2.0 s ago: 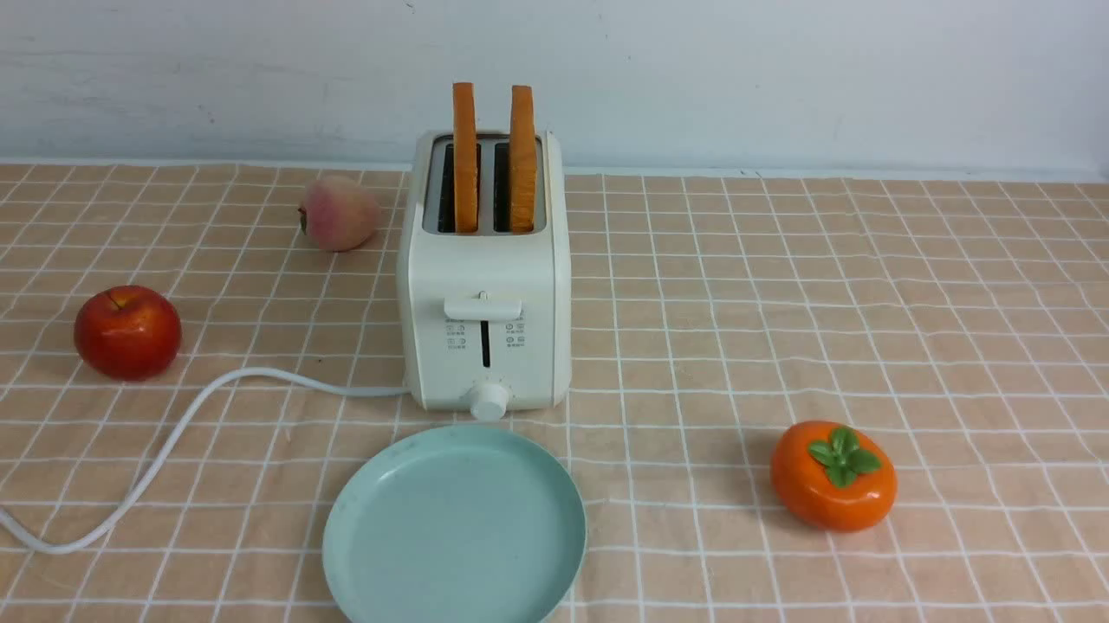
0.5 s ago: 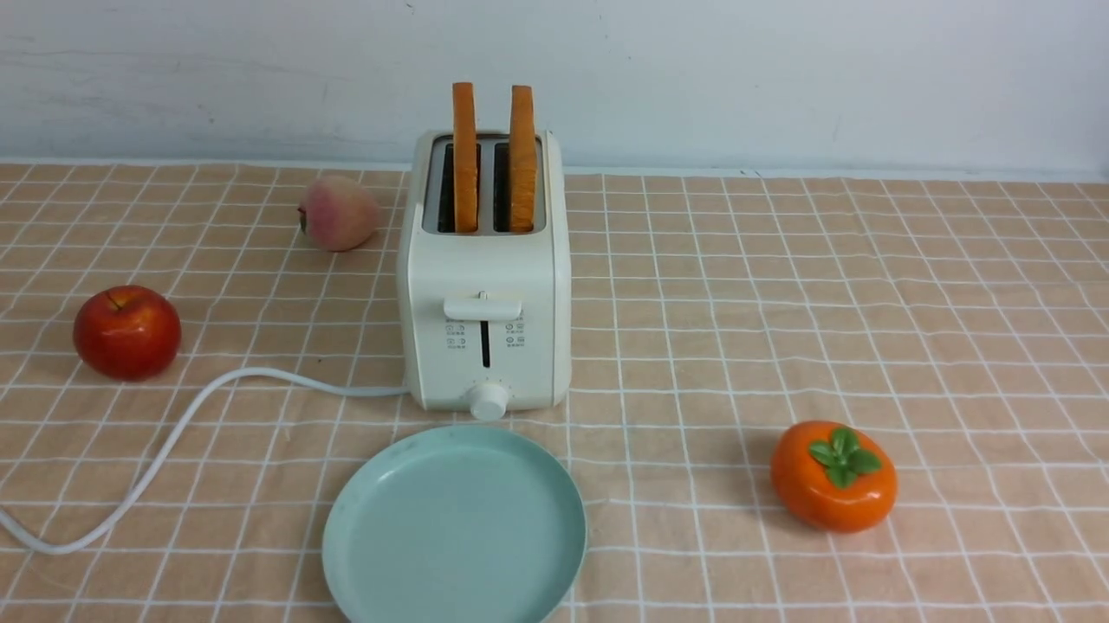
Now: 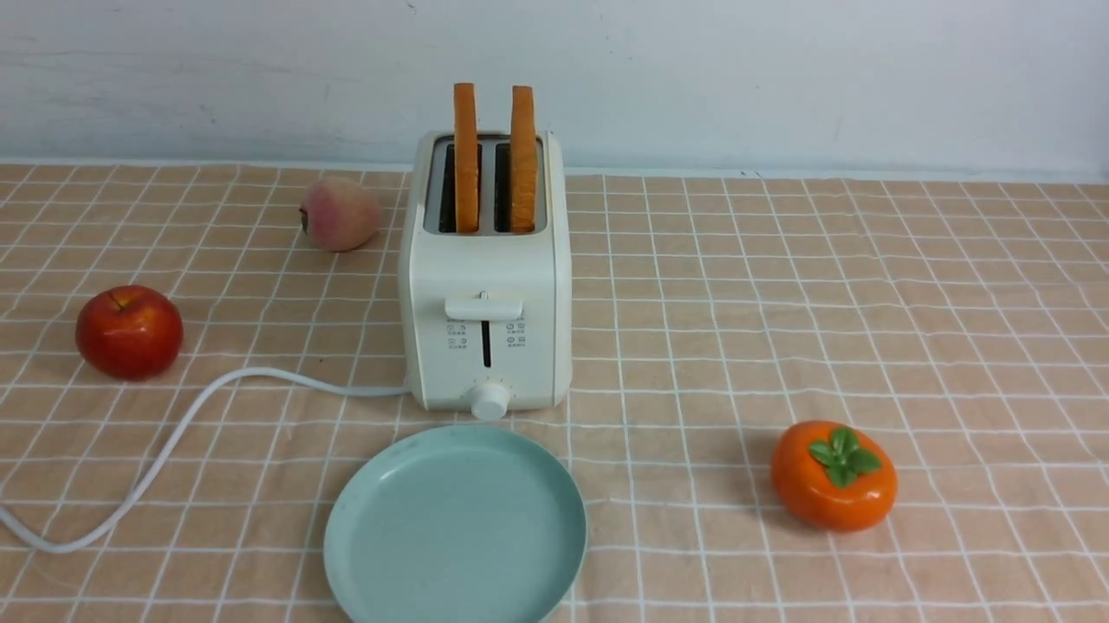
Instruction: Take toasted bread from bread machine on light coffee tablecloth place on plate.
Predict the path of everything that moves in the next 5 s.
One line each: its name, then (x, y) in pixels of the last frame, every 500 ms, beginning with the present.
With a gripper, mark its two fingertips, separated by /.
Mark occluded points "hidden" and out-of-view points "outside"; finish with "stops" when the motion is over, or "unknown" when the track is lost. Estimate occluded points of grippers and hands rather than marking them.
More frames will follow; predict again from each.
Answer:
toasted bread slice: (466, 170) (466, 170) (466, 170) (466, 170) (435, 133) (343, 194) (515, 467) (516, 507) (513, 513) (510, 518) (508, 523)
toasted bread slice: (522, 170) (522, 170) (522, 170) (522, 170) (522, 170) (522, 170) (522, 170) (522, 170) (522, 170) (522, 170) (543, 142)
light blue plate: (456, 530) (456, 530) (456, 530) (456, 530) (456, 530) (456, 530) (464, 530) (504, 519) stops
robot's left gripper: outside (205, 435)/(205, 435) (368, 176)/(371, 176) (434, 154)/(502, 146) (417, 98)/(432, 98) (304, 153)/(324, 151) (479, 459)/(493, 454) (442, 530)/(485, 523) (229, 434)/(229, 434) outside outside
robot's right gripper: outside outside (1065, 597)/(1065, 597) (1063, 592)/(1063, 592) (1062, 593)/(1063, 593) (1058, 579)/(1060, 579) (1046, 565)/(1049, 565) (1045, 559)/(1049, 559) (945, 315)/(950, 315) (572, 156)/(605, 160) (505, 169)/(538, 174)

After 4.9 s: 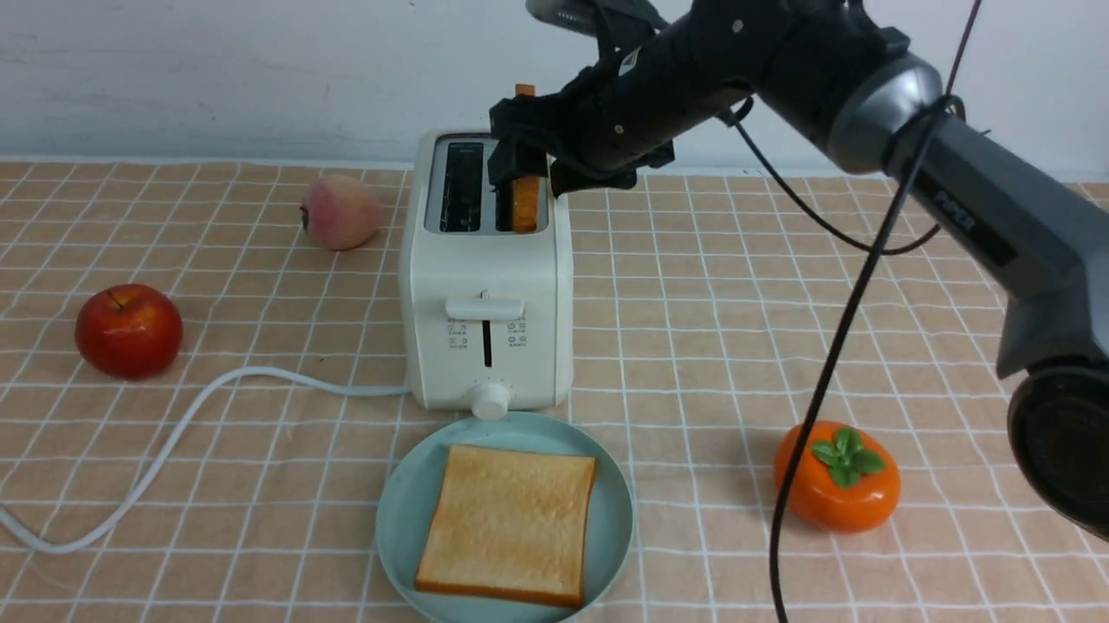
toasted bread slice: (522, 170) (628, 31) (579, 310) (540, 473) (534, 489) (528, 504) stops
robot's right gripper: (494, 174)/(550, 181) outside (735, 255)/(751, 252) (526, 428)/(538, 432) (574, 467)/(620, 466) (925, 278)/(933, 277) outside outside outside outside outside

